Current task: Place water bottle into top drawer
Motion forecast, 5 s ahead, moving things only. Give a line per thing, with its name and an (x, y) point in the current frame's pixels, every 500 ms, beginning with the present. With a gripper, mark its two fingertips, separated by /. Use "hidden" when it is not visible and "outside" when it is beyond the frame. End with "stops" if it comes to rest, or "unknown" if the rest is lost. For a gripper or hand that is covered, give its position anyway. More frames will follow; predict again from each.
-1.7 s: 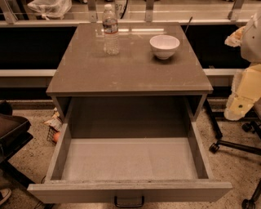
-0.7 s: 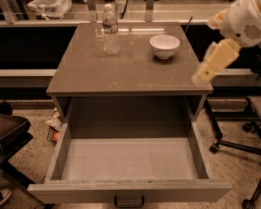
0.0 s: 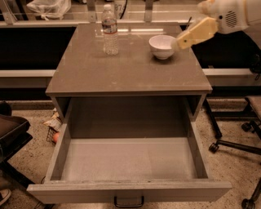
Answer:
robot gripper: (174, 47)/(172, 42) (161, 42)/(159, 38) (150, 40)/(149, 36) (142, 38)/(142, 34) (128, 34)/(128, 30) (115, 31)/(115, 26) (107, 29)/(109, 25) (99, 30)/(103, 24) (95, 32)/(101, 25) (95, 31)/(103, 25) (96, 30)/(105, 26)

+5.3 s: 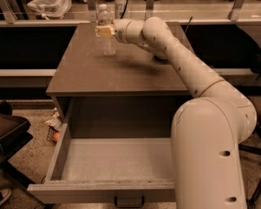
clear plastic water bottle: (106, 32) (107, 26) (111, 12) (119, 1) (111, 18) (108, 53) (124, 104) (125, 103) (122, 111) (118, 122) (115, 129)
robot gripper: (97, 29)/(105, 26) (97, 23)/(106, 20) (99, 9)/(110, 6) (107, 0)/(122, 0) (97, 16)/(116, 12) (92, 48)/(114, 40) (110, 101)/(129, 91) (112, 99)/(130, 90) (111, 108)/(127, 98) (107, 122)/(121, 110) (105, 129)/(118, 116)

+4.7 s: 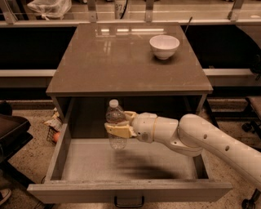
clear plastic water bottle: (116, 126) (115, 130) (114, 134) (112, 136) (111, 135) (109, 134) (108, 135) (107, 138) (106, 142) (106, 145) (106, 147)
robot gripper: (106, 126)/(119, 114) (105, 130)/(117, 117) (103, 133)/(116, 121) (102, 136)/(115, 123) (101, 136)/(112, 122) (99, 136)/(110, 121) (98, 137)/(109, 121) (97, 140)/(108, 124) (97, 143)/(107, 127) (96, 146)/(107, 130) (95, 153)/(108, 128)

